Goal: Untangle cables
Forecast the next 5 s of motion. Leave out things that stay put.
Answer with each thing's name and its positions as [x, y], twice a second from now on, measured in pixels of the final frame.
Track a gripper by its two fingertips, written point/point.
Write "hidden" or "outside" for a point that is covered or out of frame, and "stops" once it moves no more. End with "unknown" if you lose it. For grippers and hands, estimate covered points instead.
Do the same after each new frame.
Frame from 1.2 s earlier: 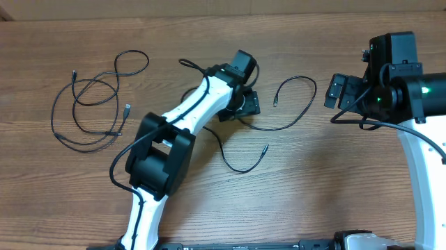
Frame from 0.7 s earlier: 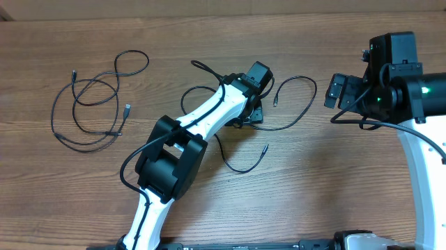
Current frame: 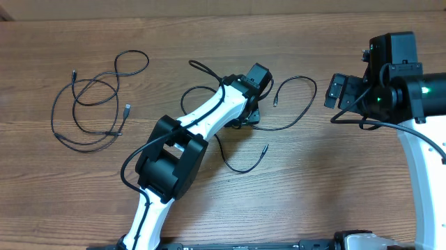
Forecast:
shorter black cable: [249, 122] [251, 127] [106, 83] [71, 107] [60, 119] stops
robot's left gripper: [231, 121]/[247, 119] [224, 121]/[224, 121] [85, 59]/[85, 59] [30, 79]/[59, 59] [69, 112]/[103, 89] [107, 153]/[143, 139] [100, 164]/[139, 151] [99, 189]/[139, 176] [100, 192]/[140, 179] stops
robot's right gripper: [330, 96]/[371, 106] [330, 97]/[371, 106] [330, 97]/[371, 106] [330, 96]/[371, 105] [310, 67]/[348, 74] [309, 115]/[347, 119] [324, 131]/[364, 133] [330, 142]/[371, 143] [333, 139]/[375, 140] [332, 135]/[375, 131] [319, 139]/[357, 135]

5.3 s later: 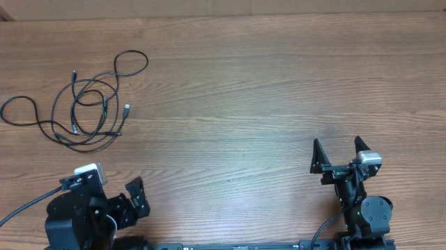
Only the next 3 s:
robot's left gripper: [100, 192]/[140, 180] [100, 192]/[140, 180] [99, 168]/[139, 158] [112, 141]/[150, 139] [119, 148]/[156, 146] stops

